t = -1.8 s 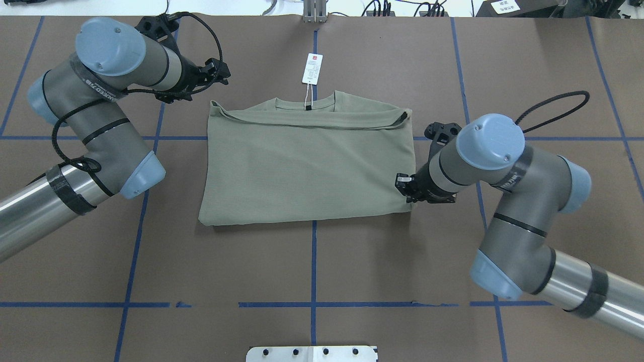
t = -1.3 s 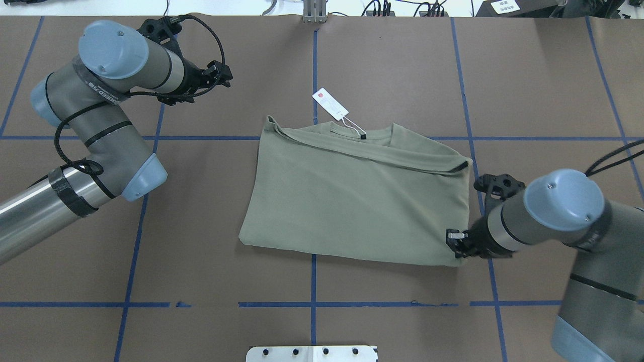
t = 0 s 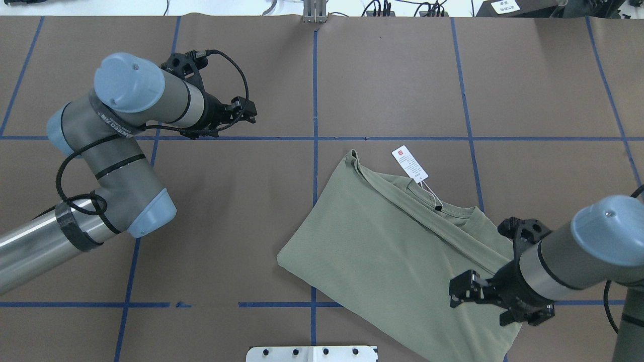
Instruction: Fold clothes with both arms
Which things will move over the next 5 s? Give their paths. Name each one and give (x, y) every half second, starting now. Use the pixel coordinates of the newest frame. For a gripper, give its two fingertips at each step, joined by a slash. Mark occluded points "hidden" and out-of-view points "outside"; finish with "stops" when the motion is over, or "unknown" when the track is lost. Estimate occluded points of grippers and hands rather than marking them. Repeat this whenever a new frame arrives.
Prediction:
olive green shirt with tag: (411, 261) (411, 261) (411, 261) (411, 261) (402, 253) (377, 228) (347, 199) (331, 181) (329, 174) (327, 169) (327, 169)
robot's left gripper: (232, 160)/(266, 146) (274, 253)/(307, 235) (280, 274)/(311, 256) (284, 270)/(306, 258) (286, 241)/(288, 239) (259, 182)/(261, 181) (254, 122)/(256, 121) (273, 84)/(276, 83) (257, 73)/(278, 67) (228, 70)/(259, 62) (216, 80)/(251, 72)
robot's right gripper: (446, 270)/(489, 289) (448, 193)/(488, 214) (448, 183)/(487, 204) (448, 182)/(487, 204) (449, 180)/(488, 202) (449, 176)/(487, 198) (445, 173)/(483, 195) (441, 171)/(479, 194) (428, 173)/(466, 194) (409, 176)/(448, 189) (385, 166)/(423, 171)

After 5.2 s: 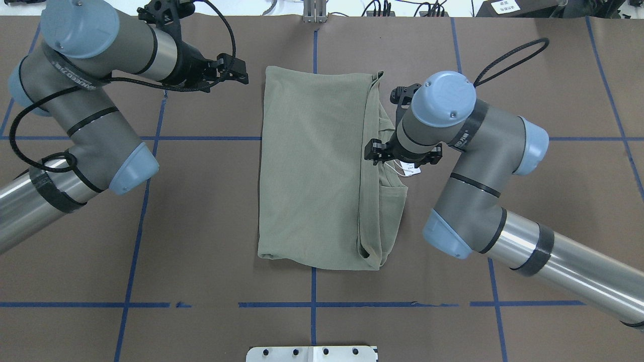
robot's left gripper: (210, 88)/(245, 80) (201, 97)/(236, 90) (201, 99)/(236, 92) (202, 100)/(237, 93) (202, 100)/(237, 93) (203, 100)/(238, 93) (204, 100)/(238, 93) (206, 100)/(241, 93) stops
robot's right gripper: (376, 161)/(413, 164) (359, 163)/(395, 163) (355, 175)/(391, 172) (355, 182)/(391, 178) (358, 184)/(393, 179) (363, 185)/(398, 180) (371, 183)/(407, 178) (382, 185)/(418, 179) (394, 183)/(429, 177) (412, 175)/(448, 167) (398, 168)/(435, 161)

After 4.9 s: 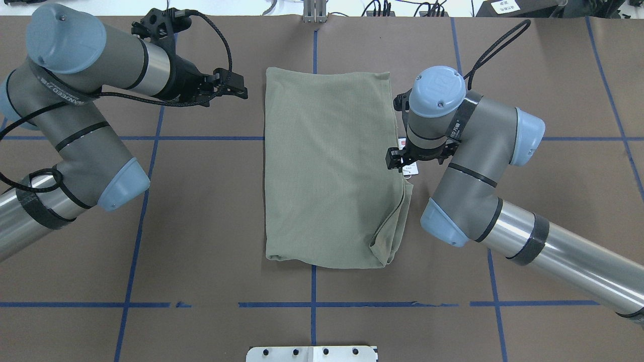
robot's left gripper: (210, 102)/(245, 95) (210, 102)/(245, 95) (208, 105)/(242, 99) (207, 106)/(242, 100) (208, 107)/(243, 100) (210, 110)/(245, 104) (215, 115)/(250, 109) (224, 132)/(259, 124) (252, 211)/(285, 195) (259, 252)/(291, 232) (262, 262)/(292, 242)
robot's right gripper: (401, 169)/(438, 161) (376, 181)/(414, 175) (359, 215)/(397, 210) (363, 239)/(401, 232) (370, 251)/(408, 244) (379, 247)/(417, 240) (414, 250)/(454, 243) (415, 250)/(456, 244) (397, 237)/(440, 232) (395, 225)/(438, 221) (394, 224)/(437, 220)

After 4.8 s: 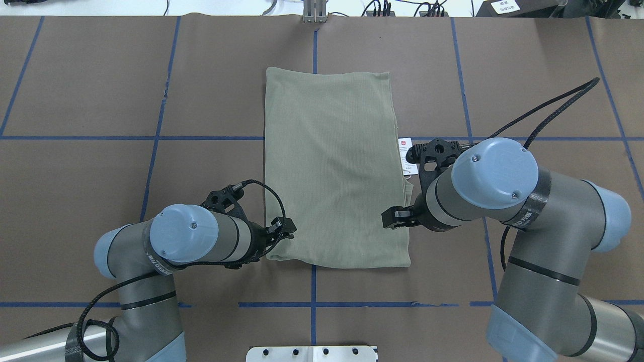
robot's left gripper: (259, 256)/(290, 236) (266, 269)/(294, 251) (270, 259)/(290, 246) (264, 257)/(290, 239) (261, 258)/(291, 238) (269, 254)/(289, 241) (278, 249)/(281, 246) (280, 252)/(284, 249) (281, 257)/(284, 254) stops
robot's right gripper: (394, 224)/(437, 220) (395, 224)/(437, 220) (395, 224)/(438, 220) (396, 224)/(438, 220) (397, 224)/(439, 220) (397, 224)/(439, 220) (396, 224)/(439, 220) (387, 229)/(430, 231) (370, 249)/(411, 260) (373, 254)/(411, 270) (371, 262)/(408, 278)

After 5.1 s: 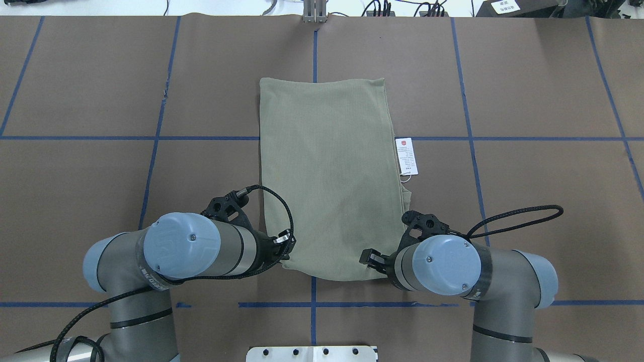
olive green shirt with tag: (331, 181) (331, 181) (331, 181) (331, 181) (331, 181) (329, 185) (322, 205) (317, 214) (317, 195) (318, 185) (317, 176)
robot's left gripper: (282, 257)/(286, 254) (282, 257)/(286, 254) (283, 256)/(286, 254) (283, 256)/(286, 254) (282, 256)/(286, 253) (280, 259)/(284, 256) (268, 295)/(272, 293) (263, 299)/(267, 296) (259, 231)/(263, 228) (258, 191)/(262, 189) (258, 161)/(262, 158)
robot's right gripper: (371, 263)/(407, 278) (374, 265)/(410, 280) (375, 265)/(412, 280) (382, 269)/(400, 277) (385, 270)/(387, 271) (380, 264)/(381, 265) (387, 274)/(388, 275) (383, 272)/(385, 273) (367, 210)/(368, 211) (373, 168)/(374, 169) (365, 145)/(366, 145)

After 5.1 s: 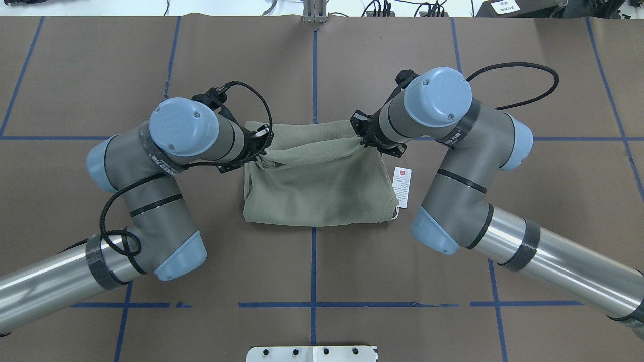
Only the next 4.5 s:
robot's left gripper: (255, 157)/(262, 152) (231, 121)/(260, 103) (188, 101)/(223, 87) (129, 76)/(168, 69) (107, 64)/(147, 56) (101, 60)/(141, 52) (99, 63)/(139, 55) (58, 81)/(98, 82) outside outside
robot's right gripper: (364, 142)/(365, 143) (352, 120)/(369, 133) (337, 119)/(370, 141) (311, 163)/(348, 169) (300, 158)/(336, 159) (302, 124)/(335, 126) (302, 95)/(336, 97) (384, 82)/(421, 82) (546, 73)/(582, 72) outside

